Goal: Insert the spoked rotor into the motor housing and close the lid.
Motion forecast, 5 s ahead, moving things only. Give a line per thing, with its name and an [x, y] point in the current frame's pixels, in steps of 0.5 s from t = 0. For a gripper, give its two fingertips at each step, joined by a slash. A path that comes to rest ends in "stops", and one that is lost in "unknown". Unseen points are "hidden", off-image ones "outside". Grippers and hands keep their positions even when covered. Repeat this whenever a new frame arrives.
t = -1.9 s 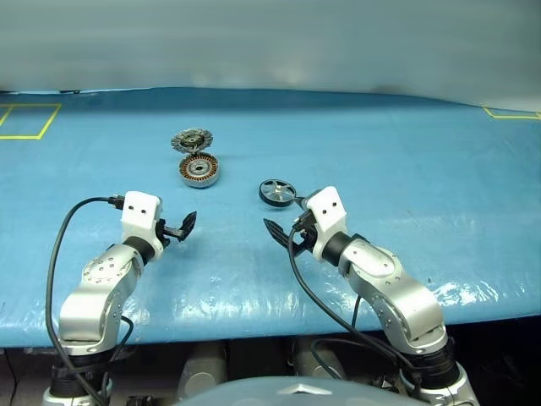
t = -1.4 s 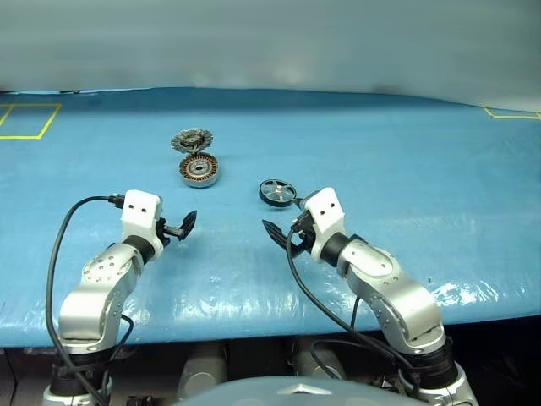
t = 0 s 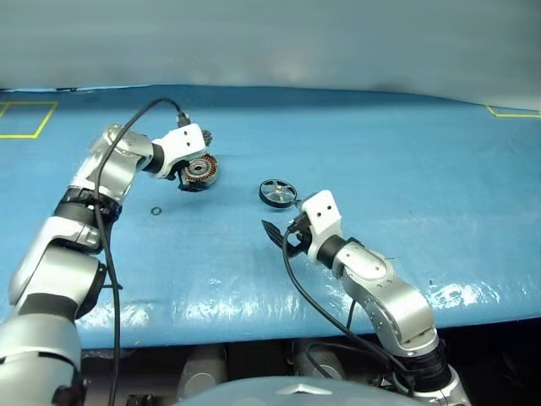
motor housing with hinged lid: [196, 159] [196, 159] [196, 159] [196, 159] [197, 159] [197, 160] [198, 162] [201, 172] [209, 203] [216, 228] [222, 233]
left gripper: [201, 154]/[208, 187] [201, 159]/[201, 194] [201, 161]/[198, 196] [204, 162]/[200, 197] [203, 162]/[200, 195] [203, 162]/[200, 194] [203, 163]/[201, 192] [207, 172]/[206, 200] [215, 198]/[213, 232] [222, 221]/[217, 259] [229, 226]/[221, 265]
right gripper: [261, 220]/[292, 200] [264, 222]/[296, 204] [264, 224]/[296, 207] [264, 227]/[295, 209] [266, 229]/[297, 211] [268, 231]/[299, 213] [269, 229]/[300, 212] [265, 227]/[296, 211] [260, 229]/[290, 212] stops

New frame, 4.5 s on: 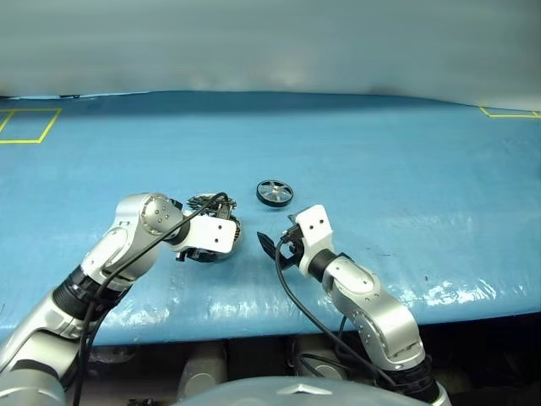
motor housing with hinged lid: [216, 228] [222, 233] [235, 232] stops
small dark ring washer: hidden hidden hidden hidden [156, 211] [156, 211] [156, 211] [156, 211] [156, 220] [185, 233] [231, 238]
left gripper: [222, 221]/[217, 259] [229, 226]/[221, 265] [243, 219]/[243, 271] [227, 223]/[235, 269] [187, 228]/[211, 255] [155, 210]/[187, 225] [134, 209]/[173, 215] [143, 206]/[176, 210] [152, 218]/[163, 220] [183, 229]/[188, 234] [230, 234]/[234, 241]
right gripper: [257, 232]/[287, 216] [259, 232]/[289, 216] [261, 231]/[292, 215] [268, 237]/[298, 221] [276, 251]/[304, 231] [259, 266]/[284, 237] [253, 266]/[279, 237] stops

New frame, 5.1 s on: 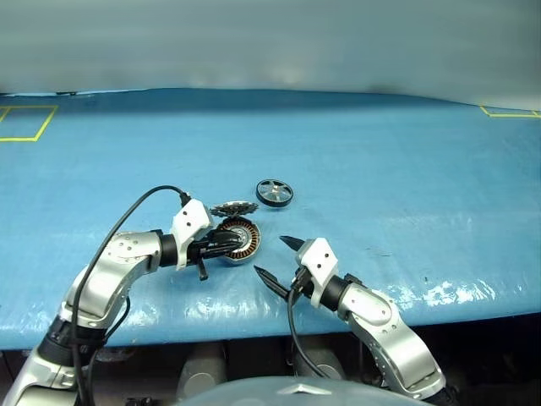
left gripper: [239, 235]/[243, 243] [239, 236]/[242, 241] [238, 235]/[241, 240] [240, 231]/[244, 239] [242, 227]/[247, 239] [228, 232]/[232, 240] [215, 238]/[217, 241] [208, 248]/[210, 250] [207, 257]/[209, 260] [210, 254]/[212, 257] [212, 254]/[214, 257]
right gripper: [254, 266]/[279, 237] [255, 263]/[281, 235] [255, 262]/[281, 234] [256, 262]/[282, 234] [256, 262]/[282, 234] [259, 245]/[273, 230] [262, 228]/[265, 225] [242, 231]/[245, 228] [230, 235]/[233, 232] [231, 238]/[234, 235] [233, 239]/[236, 235]

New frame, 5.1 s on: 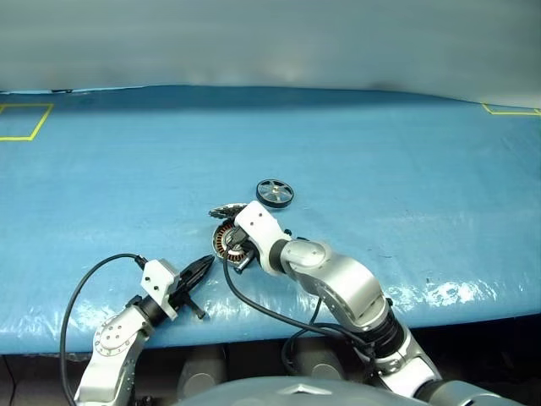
spoked rotor with black rim: [276, 193] [276, 193] [276, 193] [277, 193] [277, 195] [278, 197] [287, 197] [313, 211] [280, 252] [249, 242] [239, 237]
right gripper: [234, 239]/[237, 235] [265, 229]/[268, 225] [303, 201]/[310, 194] [277, 183]/[287, 172] [278, 193]/[285, 184] [279, 201]/[284, 194] [287, 201]/[291, 196] [312, 213]/[316, 209] [280, 253]/[283, 249] [250, 244]/[253, 240] [240, 239]/[243, 235]

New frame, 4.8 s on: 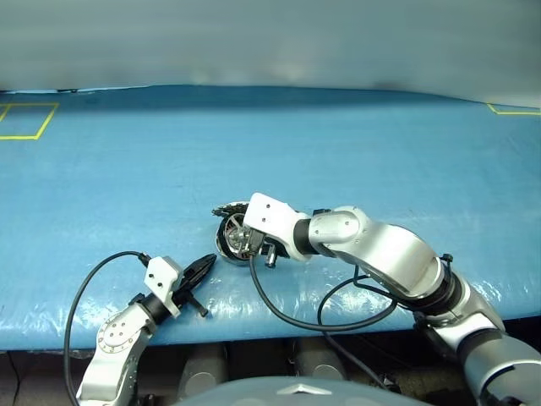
right gripper: [240, 239]/[243, 235] [241, 239]/[243, 235] [239, 239]/[241, 235] [235, 239]/[238, 234] [232, 245]/[235, 231] [229, 252]/[235, 224] [230, 250]/[235, 226] [232, 246]/[237, 228] [232, 245]/[236, 231] [232, 240]/[235, 233] [233, 238]/[235, 233]

